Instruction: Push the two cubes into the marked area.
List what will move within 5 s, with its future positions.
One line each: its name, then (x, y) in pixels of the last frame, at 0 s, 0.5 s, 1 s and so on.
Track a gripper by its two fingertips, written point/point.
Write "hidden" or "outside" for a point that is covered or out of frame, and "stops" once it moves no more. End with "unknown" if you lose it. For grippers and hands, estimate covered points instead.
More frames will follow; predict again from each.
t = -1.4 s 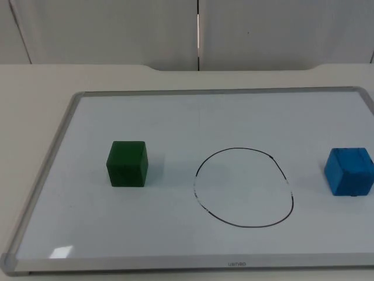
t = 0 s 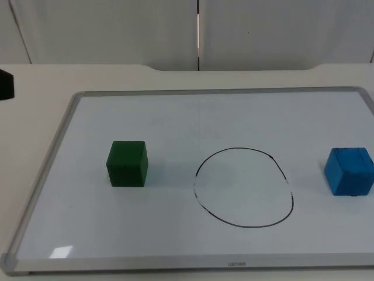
green cube: (127, 164) (127, 164) (127, 164) (127, 164) (128, 164) (130, 163) (142, 163) (152, 164) (162, 166) (172, 167) (177, 168)
robot's left gripper: (2, 88)/(2, 88) (58, 98)/(58, 98) (66, 112)/(66, 112) (86, 121)/(86, 121) (97, 149)/(97, 149) (108, 164)/(108, 164) (120, 167)/(120, 167) (127, 164)/(127, 164) (136, 161)/(136, 161) (151, 166)/(151, 166) (149, 155)/(149, 155)

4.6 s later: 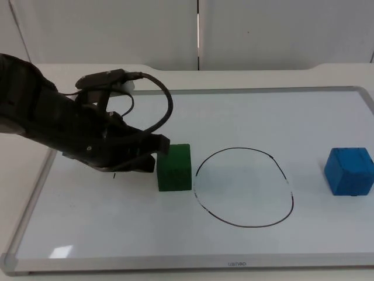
green cube: (174, 167) (178, 168) (182, 170) (189, 171) (197, 173) (205, 175) (213, 177) (221, 178) (228, 179) stops
robot's left gripper: (150, 166)/(150, 166) (149, 158)/(149, 158) (158, 168)/(158, 168) (167, 172)/(167, 172) (172, 172)/(172, 172) (186, 176)/(186, 176) (187, 176)/(187, 176) (195, 180)/(195, 180) (205, 174)/(205, 174) (187, 125)/(187, 125) outside

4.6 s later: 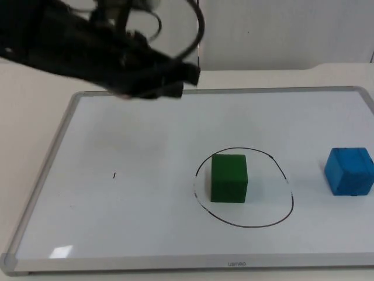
robot's left gripper: (181, 95)/(181, 95) outside outside outside outside outside outside stops

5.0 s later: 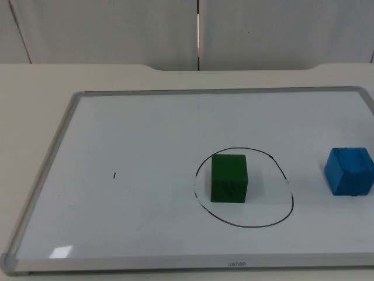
blue cube: (349, 172) (349, 172) (349, 172) (349, 172) (343, 172) (340, 172) (328, 173) (315, 174) (311, 175) (298, 176) (295, 176)
robot's right gripper: outside outside outside outside outside (371, 176)/(371, 176) (362, 181)/(363, 181) (347, 179)/(347, 179) (346, 179)/(346, 179) (328, 176)/(328, 176) (323, 174)/(323, 174)

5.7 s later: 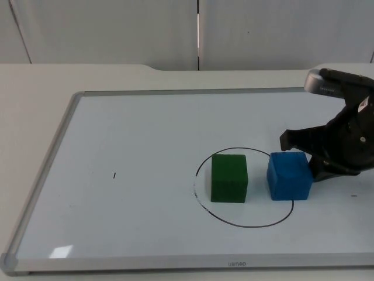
blue cube: (290, 176) (282, 176) (275, 176) (268, 176) stops
robot's right gripper: (322, 174)/(323, 174) (313, 172)/(313, 172) (300, 165)/(301, 165) (317, 111)/(317, 111) outside outside outside outside outside outside outside

